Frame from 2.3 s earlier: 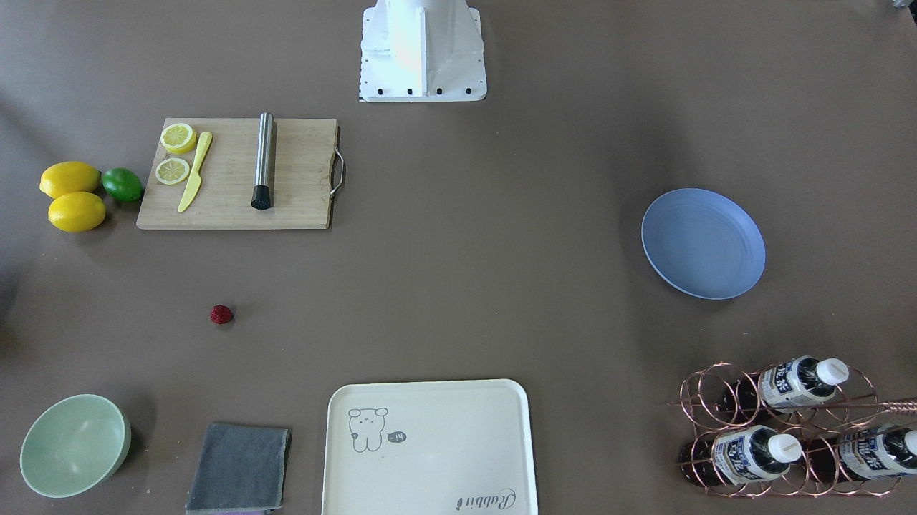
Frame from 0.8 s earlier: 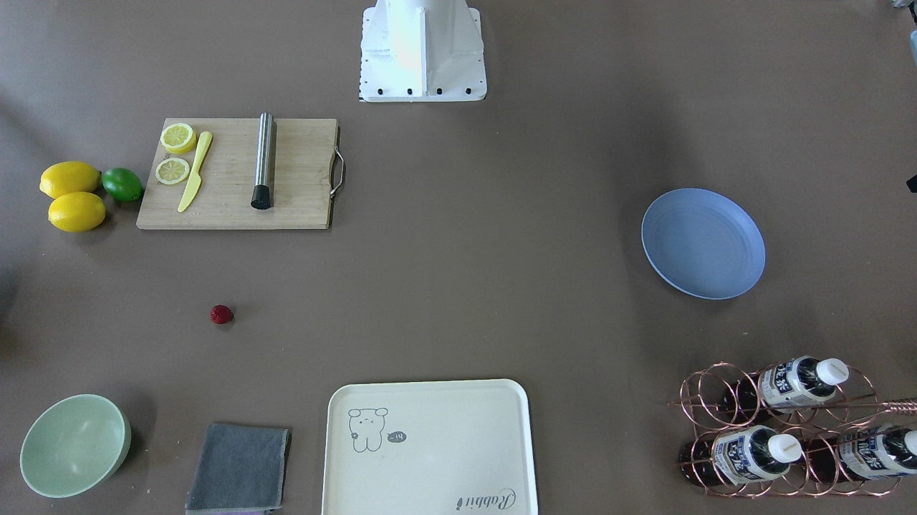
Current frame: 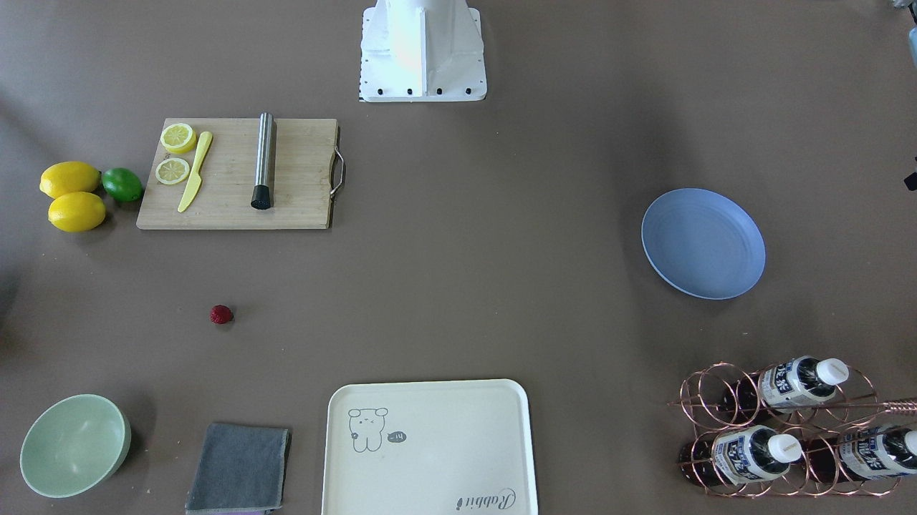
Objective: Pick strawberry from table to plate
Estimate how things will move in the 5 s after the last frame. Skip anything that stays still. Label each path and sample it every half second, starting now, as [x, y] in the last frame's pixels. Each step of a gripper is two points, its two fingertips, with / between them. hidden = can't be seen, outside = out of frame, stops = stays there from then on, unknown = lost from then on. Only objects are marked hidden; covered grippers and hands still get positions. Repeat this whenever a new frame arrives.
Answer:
blue plate: [702, 243] [702, 243] [702, 243] [702, 243] [702, 243] [700, 244] [690, 246] [664, 246] [579, 240] [493, 234] [450, 221]
robot's left gripper: outside/[906, 193] outside/[906, 192] outside/[903, 191] [908, 206]/[860, 201] [809, 233]/[766, 228] [764, 253]/[726, 248] [744, 256]/[723, 254] [725, 254]/[722, 253] [668, 251]/[665, 251] [552, 230]/[549, 230] [488, 208]/[486, 207]
robot's right gripper: outside outside outside outside outside outside outside outside outside [27, 221]/outside [123, 247]/[67, 246]

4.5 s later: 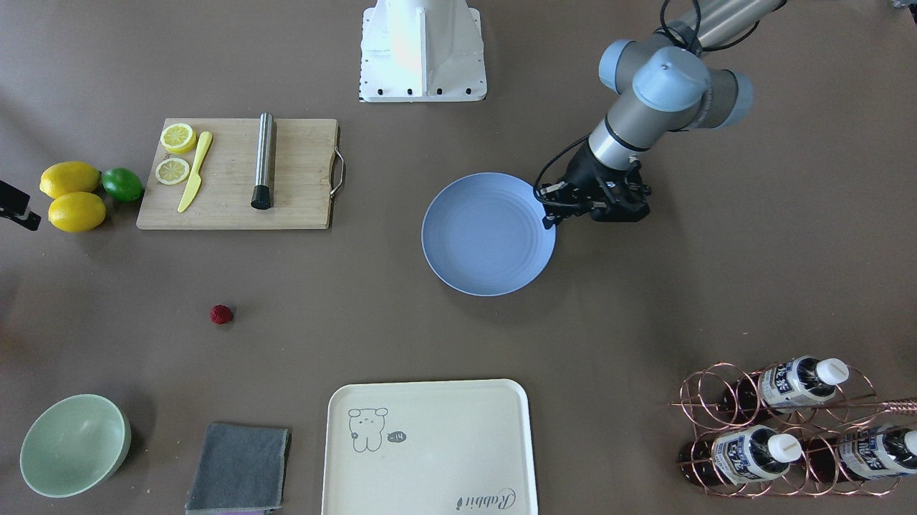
blue plate: [489, 233] [448, 221] [420, 212] stops
red strawberry: [221, 315] [221, 315] [221, 315] [221, 315] [221, 315] [221, 315] [259, 287] [321, 244] [352, 231] [382, 222] [411, 212]
robot's left gripper: [547, 228]/[544, 228] [486, 207]/[484, 207] [478, 208]/[475, 208] [491, 209]/[467, 208] [496, 208]/[465, 208] [497, 209]/[465, 209] [500, 211]/[468, 211] [568, 231]/[534, 230] [662, 254]/[626, 251] [695, 263]/[658, 259] [700, 262]/[661, 258]
robot's right gripper: [33, 223]/outside [126, 248]/[70, 247] [187, 271]/[133, 269] [230, 310]/[176, 311] [240, 313]/[191, 315] [231, 313]/[207, 314] [242, 305]/[224, 307] [320, 250]/[302, 251] [406, 209]/[390, 210] [429, 209]/[413, 209] [425, 212]/[409, 212]

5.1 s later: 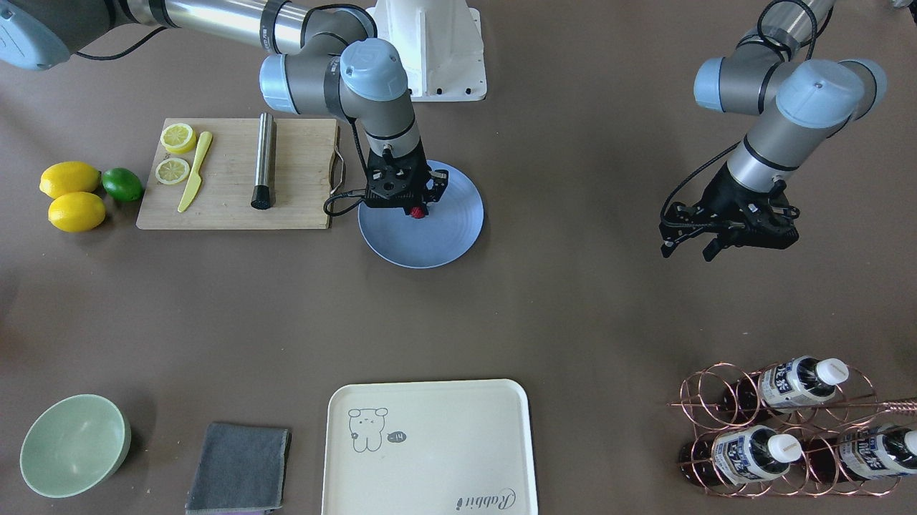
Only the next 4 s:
robot's left gripper: [700, 262]/[661, 258] [701, 262]/[662, 258] [731, 263]/[690, 258] [868, 259]/[817, 251] outside/[890, 227] outside/[908, 213] outside/[908, 209] outside/[909, 207] outside/[915, 206]
robot's right gripper: [425, 212]/[409, 213] [431, 212]/[403, 212] [389, 215]/[338, 213] [195, 225]/[135, 228] outside outside outside outside outside

